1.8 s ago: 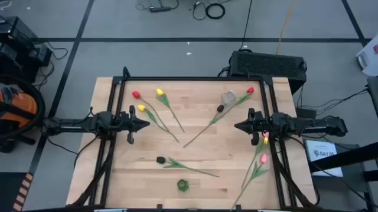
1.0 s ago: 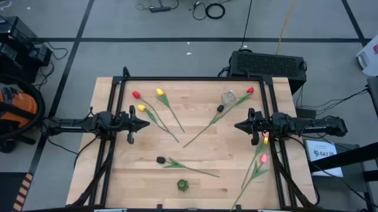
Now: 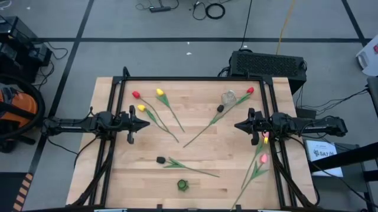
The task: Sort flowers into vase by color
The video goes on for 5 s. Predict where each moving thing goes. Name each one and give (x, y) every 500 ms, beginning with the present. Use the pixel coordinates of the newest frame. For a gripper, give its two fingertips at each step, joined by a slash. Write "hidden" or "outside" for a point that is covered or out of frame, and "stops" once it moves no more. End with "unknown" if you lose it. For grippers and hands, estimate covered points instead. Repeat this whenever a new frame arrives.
robot's right gripper: (234, 125)/(234, 125) (235, 116)/(235, 116) (233, 96)/(233, 96) (224, 97)/(224, 97) (218, 95)/(218, 95) (226, 114)/(226, 114) (226, 128)/(226, 128) (218, 139)/(218, 139) (210, 123)/(210, 123) (207, 127)/(209, 127) (205, 127)/(209, 128)

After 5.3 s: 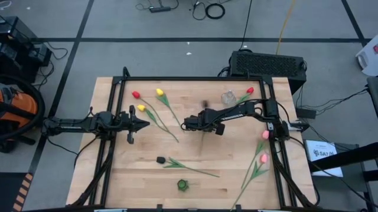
black tulip: (204, 127) (205, 115) (206, 104) (221, 91) (240, 79) (240, 76) (232, 78) (232, 80) (234, 81) stops
robot's right gripper: (205, 127)/(205, 127) (193, 120)/(193, 120) (196, 99)/(196, 99) (222, 91)/(222, 91) (239, 80)/(239, 80) (239, 73)/(239, 73) (231, 78)/(231, 78) (231, 84)/(231, 83) (234, 83)/(236, 82) (253, 88)/(255, 87) (262, 112)/(262, 112)

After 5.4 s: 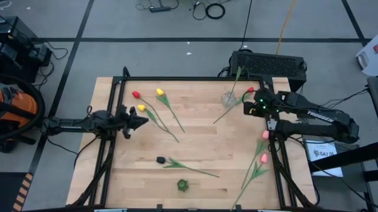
yellow tulip: (170, 109) (170, 109) (170, 109) (170, 109) (170, 109) (170, 109) (170, 109) (170, 110) (175, 109) (182, 108) (183, 121)
robot's left gripper: (149, 120)/(148, 120) (143, 95)/(143, 95) (171, 87)/(172, 87) (183, 89)/(186, 89) (174, 96)/(178, 93) (170, 102)/(175, 99) (166, 109)/(172, 107) (167, 109)/(168, 108) (177, 96)/(177, 96) (182, 95)/(182, 95) (183, 126)/(183, 126)
robot's right gripper: (249, 113)/(249, 113) (246, 111)/(247, 110) (250, 113)/(250, 113) (252, 114)/(253, 114) (248, 112)/(248, 111) (247, 111)/(247, 111) (247, 111)/(247, 111) (247, 111)/(247, 111) (246, 120)/(247, 119) (227, 122)/(227, 122) (218, 144)/(218, 143)

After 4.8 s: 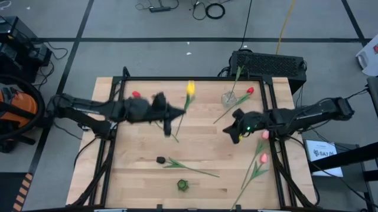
yellow tulip: (185, 108) (180, 131) (178, 151) (177, 168) (181, 173) stops
robot's left gripper: (186, 111)/(186, 111) (181, 138)/(181, 138) (172, 167)/(172, 167) (181, 176)/(181, 176) (184, 177)/(183, 180) (184, 176)/(181, 185) (181, 176)/(177, 186) (168, 161)/(166, 170) (164, 156)/(164, 164) stops
robot's right gripper: (223, 132)/(223, 132) (215, 152)/(215, 152) (215, 159)/(215, 159) (212, 159)/(212, 159) (212, 159)/(212, 159) (211, 160)/(211, 160) (211, 160)/(211, 160) (225, 153)/(225, 153) (252, 150)/(252, 150) (251, 156)/(255, 156) (255, 155)/(260, 156)

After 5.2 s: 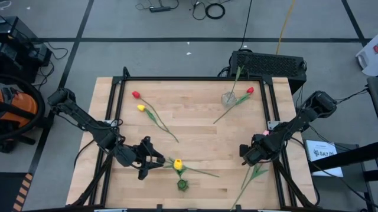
pink tulip: (255, 158) (252, 157) (229, 141) (217, 145) (204, 161) (190, 172) (183, 176) (182, 174) (182, 170) stops
robot's left gripper: (163, 157)/(163, 165) (164, 156)/(164, 165) (164, 153)/(165, 161) (166, 149)/(167, 157) (166, 149)/(167, 158) (166, 149)/(167, 158) (165, 151)/(166, 160) (165, 151)/(166, 160) (165, 151)/(166, 160) (166, 144)/(168, 152) (163, 123)/(168, 125)
robot's right gripper: (253, 156)/(258, 156) (251, 152)/(251, 152) (227, 141)/(227, 141) (215, 152)/(215, 152) (197, 173)/(197, 173) (185, 175)/(185, 175) (182, 180)/(182, 180) (182, 179)/(181, 176) (190, 174)/(189, 169) (216, 143)/(218, 140) (228, 139)/(228, 139)

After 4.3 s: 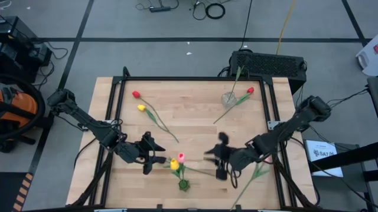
red tulip: (152, 110) (152, 110) (152, 110) (152, 110) (152, 110) (151, 110) (149, 110) (150, 107) (164, 96) (178, 85) (193, 89)
yellow tulip: (157, 123) (157, 123) (157, 123) (157, 123) (157, 123) (155, 124) (152, 125) (149, 126) (145, 128) (141, 130) (140, 130)
robot's left gripper: (166, 150)/(166, 158) (163, 131)/(168, 135) (161, 113)/(167, 113) (154, 105)/(160, 103) (140, 99)/(145, 95) (138, 101)/(144, 97) (140, 102)/(146, 100) (144, 102)/(144, 102) (159, 74)/(160, 73) (179, 68)/(179, 69) (196, 81)/(196, 81)
robot's right gripper: (204, 157)/(205, 153) (227, 142)/(228, 142) (227, 130)/(227, 130) (227, 126)/(227, 126) (226, 126)/(226, 126) (221, 125)/(221, 125) (220, 124)/(220, 124) (220, 125)/(221, 124) (224, 129)/(224, 129) (212, 104)/(212, 104) (205, 98)/(206, 95)

